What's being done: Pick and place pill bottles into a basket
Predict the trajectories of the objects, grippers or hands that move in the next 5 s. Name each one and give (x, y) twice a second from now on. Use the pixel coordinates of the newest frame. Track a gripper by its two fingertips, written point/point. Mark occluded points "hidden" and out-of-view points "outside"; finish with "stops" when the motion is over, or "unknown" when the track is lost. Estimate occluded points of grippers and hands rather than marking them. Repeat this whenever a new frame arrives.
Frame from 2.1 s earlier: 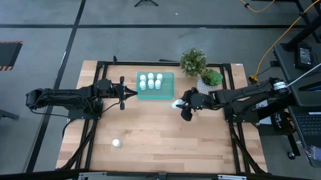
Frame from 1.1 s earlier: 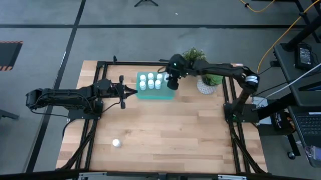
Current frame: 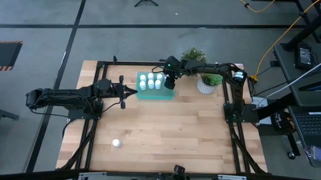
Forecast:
robot's left gripper: (138, 91)/(138, 92) (138, 91)/(138, 92) (138, 91)/(138, 92) (138, 91)/(138, 92) (138, 91)/(138, 92) (138, 91)/(138, 92) (138, 91)/(138, 92) (137, 90)/(138, 95) (138, 87)/(138, 96) (138, 99)/(137, 108) (133, 116)/(131, 126)
robot's right gripper: (167, 80)/(168, 76) (167, 80)/(168, 76) (167, 80)/(169, 76) (166, 80)/(168, 76) (166, 80)/(168, 75) (165, 80)/(168, 75) (162, 77)/(164, 71) (161, 80)/(161, 80) (165, 90)/(165, 90) (174, 99)/(174, 99) (174, 99)/(174, 98)

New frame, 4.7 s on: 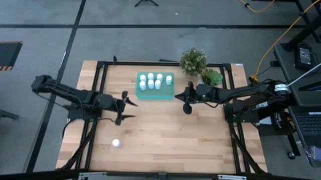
robot's left gripper: (138, 106)/(136, 116) (130, 122)/(128, 132) (120, 139)/(117, 149) (118, 140)/(116, 150) (118, 140)/(117, 150) (116, 142)/(114, 152) (112, 144)/(111, 154) (112, 143)/(111, 151) (111, 141)/(110, 150) (111, 142)/(111, 148) (114, 140)/(113, 146)
robot's right gripper: (175, 97)/(175, 97) (174, 100)/(174, 100) (173, 105)/(173, 105) (173, 110)/(173, 109) stops

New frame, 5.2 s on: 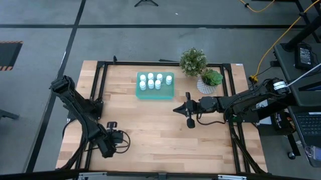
white pill bottle: (119, 139) (130, 120) (147, 101) (160, 87) (166, 84) (167, 84) (167, 84) stops
robot's left gripper: (118, 138)/(117, 144) (129, 116)/(129, 121) (146, 101)/(145, 106) (157, 87)/(156, 92) (165, 82)/(163, 87) (165, 81)/(163, 85) (166, 82)/(164, 86) (165, 83)/(164, 88) (166, 81)/(165, 87) (166, 81)/(164, 87) (150, 82)/(150, 82)

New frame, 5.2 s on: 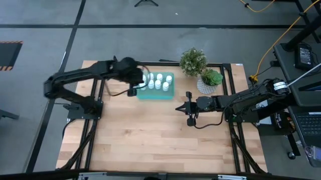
robot's left gripper: (143, 82)/(143, 82) (135, 86)/(135, 87) (128, 89)/(128, 89) stops
robot's right gripper: (176, 110)/(176, 109) (175, 108)/(175, 107) (176, 106)/(175, 106) (185, 97)/(185, 97) (198, 93)/(198, 93) (199, 98)/(199, 98) (199, 98)/(199, 98) (199, 98)/(199, 97) (199, 98)/(199, 97) (199, 104)/(199, 103) (204, 112)/(204, 111)

